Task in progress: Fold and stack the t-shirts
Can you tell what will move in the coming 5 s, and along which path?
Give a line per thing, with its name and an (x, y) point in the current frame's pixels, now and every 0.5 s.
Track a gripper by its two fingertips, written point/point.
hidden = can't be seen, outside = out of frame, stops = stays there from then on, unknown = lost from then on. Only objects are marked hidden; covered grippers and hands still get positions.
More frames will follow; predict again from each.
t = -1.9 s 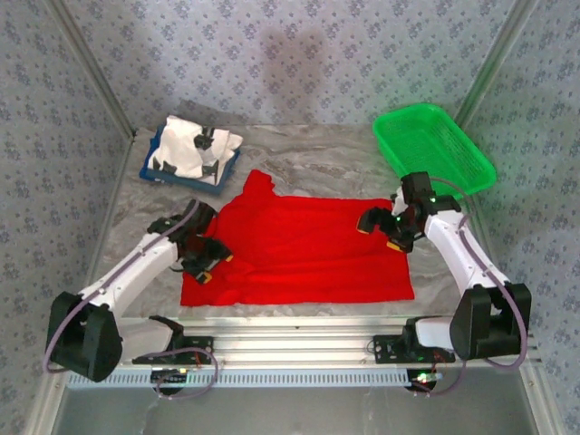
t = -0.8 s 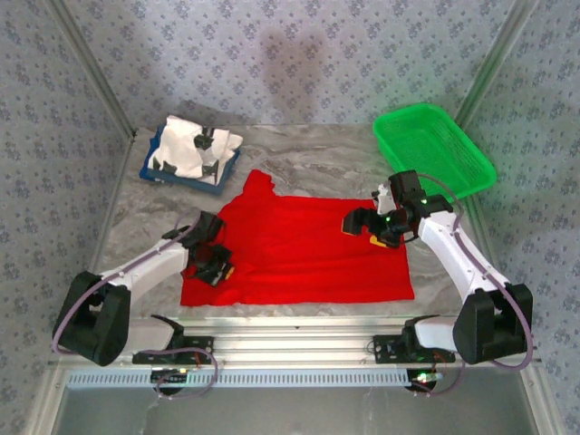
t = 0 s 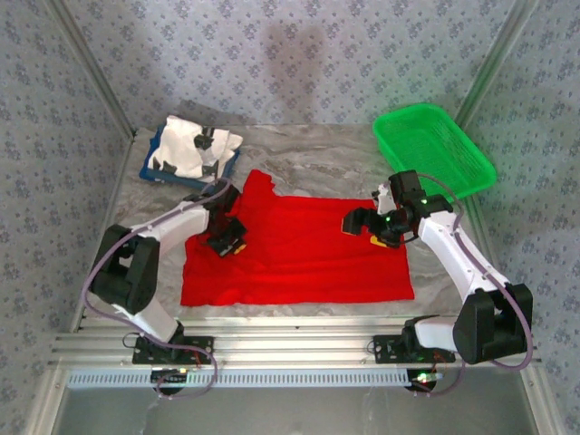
robot's left gripper: (241, 249)/(241, 249) (245, 236)/(245, 236) (241, 235)/(254, 227) (238, 233)/(243, 229) (220, 266)/(224, 262) (211, 270)/(221, 260) (231, 183)/(245, 173) (242, 167)/(253, 161) (246, 176)/(256, 171) (249, 178)/(255, 176) (252, 174)/(252, 174)
robot's right gripper: (345, 230)/(370, 240) (344, 230)/(370, 240) (343, 232)/(370, 243) (339, 233)/(366, 244) (347, 245)/(374, 259) (355, 249)/(382, 263) (345, 202)/(372, 213) (339, 201)/(364, 212) (339, 197)/(363, 210) (343, 197)/(366, 210) (364, 198)/(385, 216)

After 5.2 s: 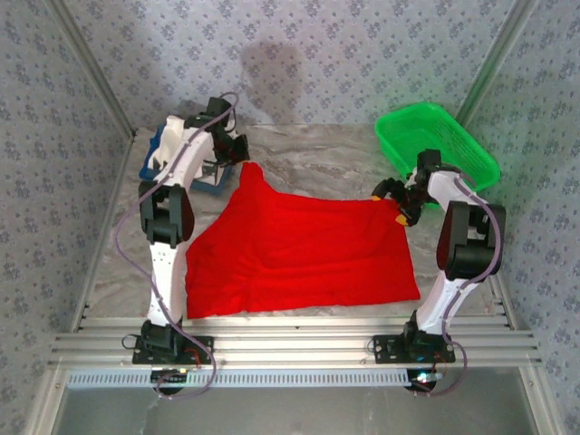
robot's left gripper: (245, 161)/(245, 161) (244, 163)/(244, 163) (277, 224)/(281, 223) (253, 178)/(271, 170) (272, 189)/(285, 193) (270, 197)/(281, 202) (272, 210)/(280, 213) (271, 205)/(277, 208) (272, 212)/(273, 213) (267, 191)/(267, 191) (245, 181)/(245, 181)
robot's right gripper: (375, 199)/(396, 218) (367, 192)/(389, 208) (361, 193)/(385, 209) (360, 195)/(383, 211) (357, 195)/(380, 210) (356, 196)/(379, 211) (356, 197)/(379, 212) (356, 199)/(379, 214) (355, 199)/(378, 214) (354, 201)/(377, 216) (360, 196)/(384, 211)

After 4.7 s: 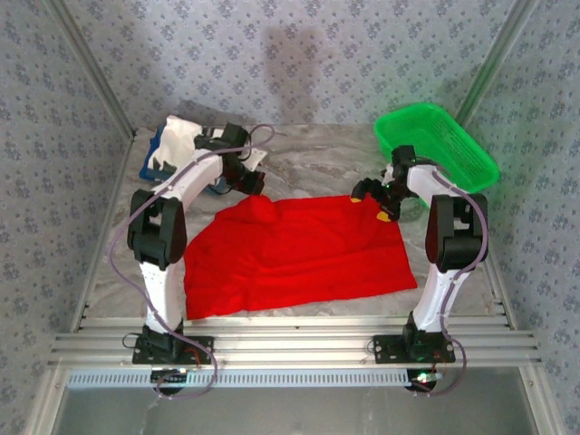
robot's left gripper: (260, 192)/(260, 192) (234, 172)/(234, 172) (221, 169)/(221, 169) (205, 171)/(205, 171) (196, 172)/(196, 172) (207, 176)/(207, 176) (209, 172)/(209, 172) (214, 174)/(214, 174) (214, 174)/(214, 174) (204, 204)/(204, 204) (196, 224)/(196, 224)
robot's right gripper: (354, 201)/(377, 216) (365, 186)/(389, 200) (369, 185)/(389, 189) (369, 190)/(388, 191) (367, 190)/(387, 191) (366, 189)/(384, 190) (370, 188)/(378, 188) (376, 188)/(376, 188) (378, 182)/(379, 182) (379, 190)/(380, 190) (383, 205)/(383, 206)

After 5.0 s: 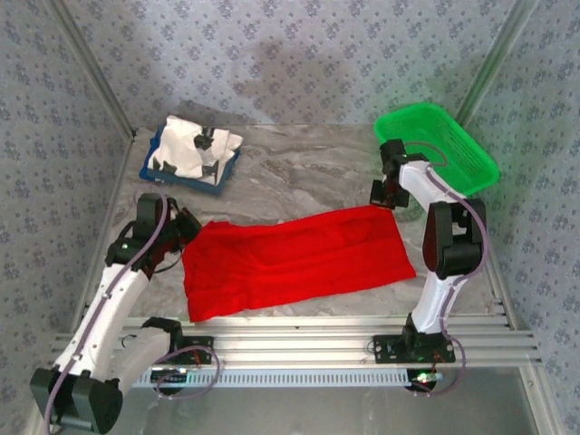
robot's left gripper: (196, 224)/(196, 224) (206, 253)/(206, 253) (210, 271)/(210, 271) (211, 286)/(211, 286) (209, 291)/(209, 291) (195, 290)/(213, 277) (210, 251)/(221, 239) (215, 263)/(223, 255) (212, 273)/(219, 265) (212, 271)/(218, 264) (209, 269)/(215, 262)
robot's right gripper: (383, 206)/(383, 206) (383, 208)/(383, 208) (383, 215)/(384, 215) (384, 225)/(384, 225) (384, 229)/(384, 229) (385, 228)/(394, 229) (381, 223)/(392, 226) (385, 224)/(394, 230) (382, 226)/(389, 235) (384, 227)/(388, 234) (394, 233)/(394, 233)

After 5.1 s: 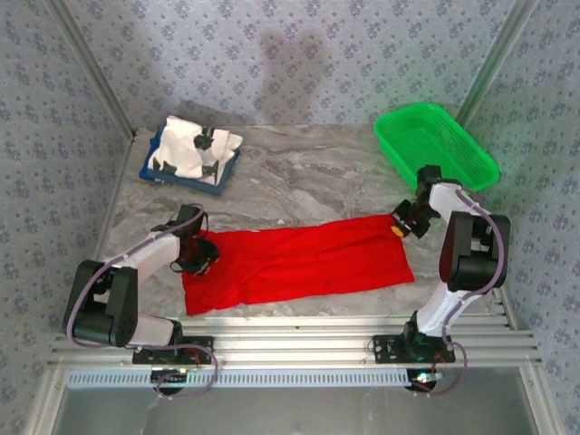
red t-shirt: (296, 264) (295, 263) (293, 262) (291, 261) (292, 259) (292, 259) (293, 258) (293, 257) stops
robot's left gripper: (208, 268)/(214, 261) (208, 265)/(214, 259) (205, 261)/(210, 255) (208, 256)/(214, 250) (210, 253)/(216, 247) (210, 252)/(217, 246) (210, 251)/(216, 246) (210, 252)/(215, 246) (209, 251)/(215, 246) (208, 245)/(214, 239) (209, 239)/(216, 233)
robot's right gripper: (396, 231)/(396, 232) (393, 238)/(393, 239) (397, 246)/(406, 251) (393, 233)/(403, 241) (384, 233)/(390, 246) (383, 240)/(389, 253) (394, 244)/(395, 246) (398, 221)/(398, 222) (386, 253)/(387, 254) (401, 254)/(401, 255) (399, 240)/(414, 253)

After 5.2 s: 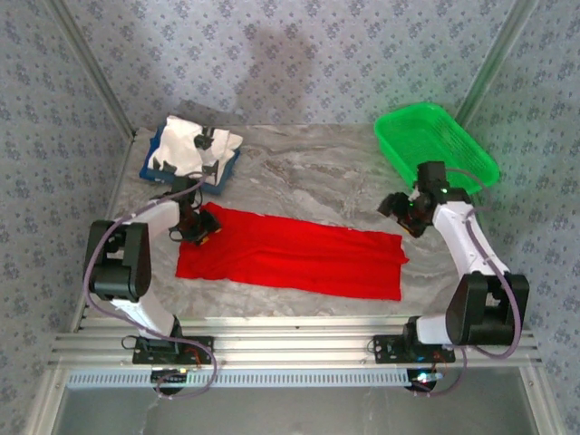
robot's left gripper: (208, 238)/(217, 230) (190, 231)/(205, 219) (198, 244)/(213, 233) (215, 248)/(232, 241) (234, 227)/(248, 223) (236, 239)/(250, 235) (232, 233)/(246, 230) (233, 240)/(244, 239) (237, 239)/(238, 239) (234, 252)/(236, 252) (233, 239)/(235, 238)
robot's right gripper: (383, 213)/(401, 227) (343, 217)/(366, 228) (340, 222)/(363, 233) (331, 221)/(353, 231) stops

